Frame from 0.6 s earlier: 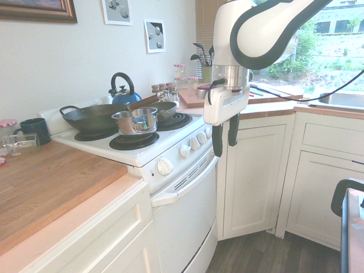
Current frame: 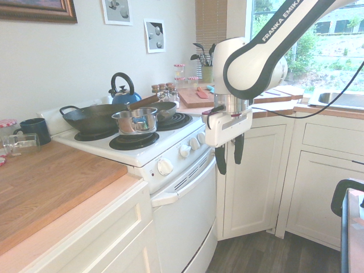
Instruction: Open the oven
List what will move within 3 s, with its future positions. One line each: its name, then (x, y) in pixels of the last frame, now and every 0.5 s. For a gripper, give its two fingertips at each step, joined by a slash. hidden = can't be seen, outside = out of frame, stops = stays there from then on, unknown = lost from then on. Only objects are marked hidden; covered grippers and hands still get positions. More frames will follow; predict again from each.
robot gripper: (223, 174)/(238, 164) (206, 177)/(218, 167) (189, 180)/(201, 169) (185, 188)/(196, 177) (192, 183)/(202, 172) (199, 178)/(208, 167) (203, 175)/(212, 164)

